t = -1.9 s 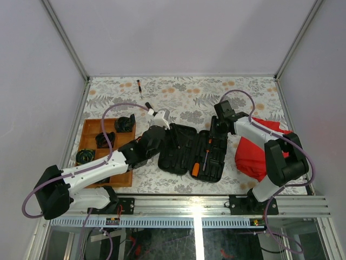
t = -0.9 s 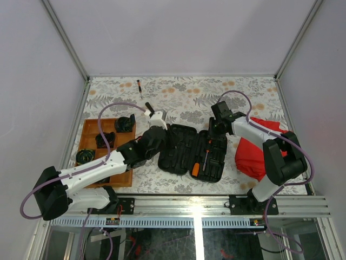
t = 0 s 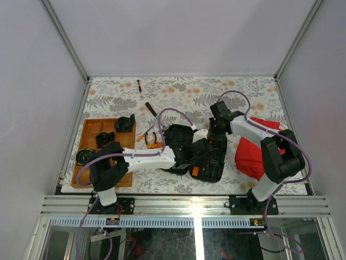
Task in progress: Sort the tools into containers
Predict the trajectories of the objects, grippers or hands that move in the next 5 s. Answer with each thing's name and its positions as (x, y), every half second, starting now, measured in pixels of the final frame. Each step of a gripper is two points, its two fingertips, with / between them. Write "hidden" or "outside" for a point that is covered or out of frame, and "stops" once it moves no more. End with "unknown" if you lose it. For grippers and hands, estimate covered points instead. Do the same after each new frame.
black plastic tool case: (192, 153) (192, 153) (192, 153) (193, 153) (193, 153) (193, 153) (196, 151) (199, 148) (205, 144) (203, 144) (199, 143)
black-handled claw hammer: (156, 116) (156, 116) (156, 116) (156, 116) (156, 116) (156, 116) (156, 116) (156, 116) (156, 116) (155, 115) (150, 109)
small black-and-orange screwdriver: hidden hidden hidden hidden hidden hidden hidden (166, 132) (169, 129) (169, 128) (167, 119)
robot's left gripper: (203, 160)/(206, 161) (203, 164)/(204, 164) (204, 163)/(204, 163) (204, 165)/(204, 165) (204, 165)/(204, 165) (204, 165)/(204, 165) (207, 164)/(207, 164) (208, 162)/(208, 162) (211, 166)/(211, 166) (211, 166)/(211, 166) (194, 165)/(194, 165)
robot's right gripper: (209, 141)/(212, 141) (209, 141)/(212, 141) (209, 141)/(212, 141) (209, 141)/(212, 142) (209, 142)/(212, 142) (210, 142)/(212, 143) (211, 141)/(214, 141) (214, 139)/(217, 139) (220, 134)/(222, 134) (218, 133)/(221, 134) (215, 142)/(219, 143)

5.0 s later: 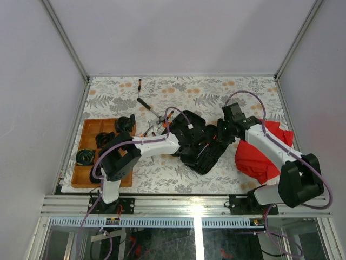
robot's left gripper: (193, 164)/(193, 164) (190, 157)/(192, 158) (178, 167)/(181, 167) (178, 165)/(180, 165) (178, 165)/(180, 165) (169, 150)/(172, 149) (157, 144)/(160, 144) (156, 145)/(159, 144) stops
robot's right gripper: (215, 142)/(218, 142) (214, 133)/(221, 133) (211, 126)/(217, 124) (214, 130)/(219, 129) (223, 142)/(225, 142) (220, 138)/(229, 139) (196, 137)/(204, 132) (196, 137)/(202, 132) (194, 137)/(201, 131) (195, 136)/(203, 129) (195, 142)/(201, 135)

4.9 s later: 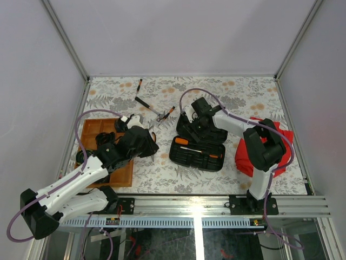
black plastic tool case: (199, 141) (201, 144) (201, 147) (202, 148) (202, 148) (202, 148) (202, 148) (202, 148) (201, 152) (203, 156) (203, 156)
robot's left gripper: (155, 147)/(158, 147) (155, 149)/(157, 148) (157, 151)/(159, 150) (160, 153)/(163, 152) (160, 152)/(162, 152) (159, 153)/(162, 152) (159, 153)/(162, 153) (159, 154)/(162, 153) (160, 154)/(163, 154) (169, 153)/(172, 152) (180, 158)/(185, 159)
robot's right gripper: (194, 142)/(201, 135) (196, 141)/(201, 138) (197, 142)/(202, 143) (199, 143)/(207, 145) (196, 130)/(204, 128) (194, 139)/(204, 134) (197, 142)/(204, 138) (197, 141)/(203, 139) (200, 142)/(205, 143) (205, 139)/(211, 141) (206, 137)/(213, 139)

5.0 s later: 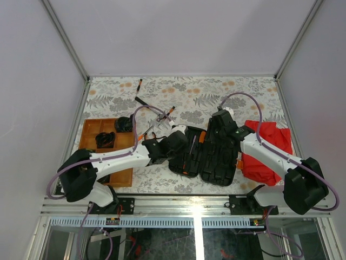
black plastic tool case: (203, 156) (203, 156) (203, 156) (205, 156) (207, 155) (209, 155) (211, 155) (212, 155) (213, 155) stops
robot's left gripper: (182, 159)/(187, 159) (186, 160)/(189, 161) (188, 160)/(190, 160) (190, 159)/(191, 160) (191, 158)/(192, 159) (193, 158)/(194, 159) (195, 158)/(196, 158) (196, 158)/(197, 158) stops
robot's right gripper: (205, 137)/(213, 139) (202, 137)/(209, 138) (200, 141)/(208, 141) (197, 135)/(213, 138) (203, 128)/(218, 132) (205, 130)/(221, 134) (201, 136)/(215, 140) (200, 138)/(214, 142) (201, 138)/(210, 141) (203, 135)/(207, 136) (205, 137)/(208, 138)

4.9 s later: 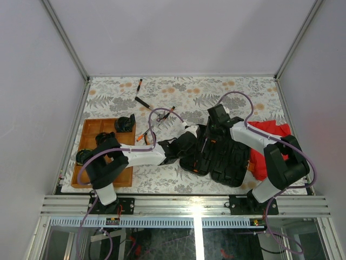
robot's left gripper: (198, 157)/(199, 157) (198, 157)/(199, 157) (198, 157)/(199, 157) (199, 157)/(200, 157) (199, 156)/(200, 156) (200, 157)/(200, 157) (199, 157)/(202, 158) (189, 153)/(193, 155) (179, 158)/(183, 159) (174, 155)/(180, 156) (157, 145)/(164, 144)
robot's right gripper: (204, 136)/(208, 138) (207, 138)/(209, 139) (207, 138)/(208, 138) (208, 138)/(208, 138) (207, 140)/(208, 140) (207, 140)/(208, 140) (206, 138)/(209, 138) (215, 139)/(225, 140) (212, 151)/(222, 153) (215, 151)/(219, 151) (210, 145)/(215, 145)

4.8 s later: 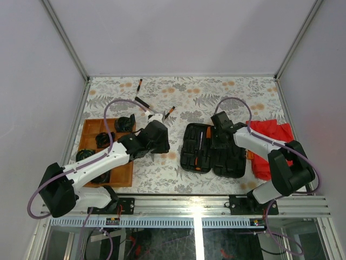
black-handled claw hammer: (149, 108) (149, 108) (149, 108) (149, 108) (149, 108) (149, 108) (149, 108) (148, 110) (145, 114) (145, 114) (153, 116)
robot's left gripper: (163, 147)/(169, 147) (150, 140)/(158, 139) (146, 118)/(154, 115) (139, 108)/(147, 104) (139, 102)/(146, 98) (139, 103)/(145, 99) (139, 106)/(145, 103) (139, 108)/(142, 106) (139, 110)/(141, 109) (139, 109)/(141, 108) (148, 110)/(150, 109)
robot's right gripper: (212, 147)/(216, 147) (209, 142)/(213, 142) (210, 129)/(218, 128) (212, 138)/(221, 138) (214, 142)/(223, 142) stops

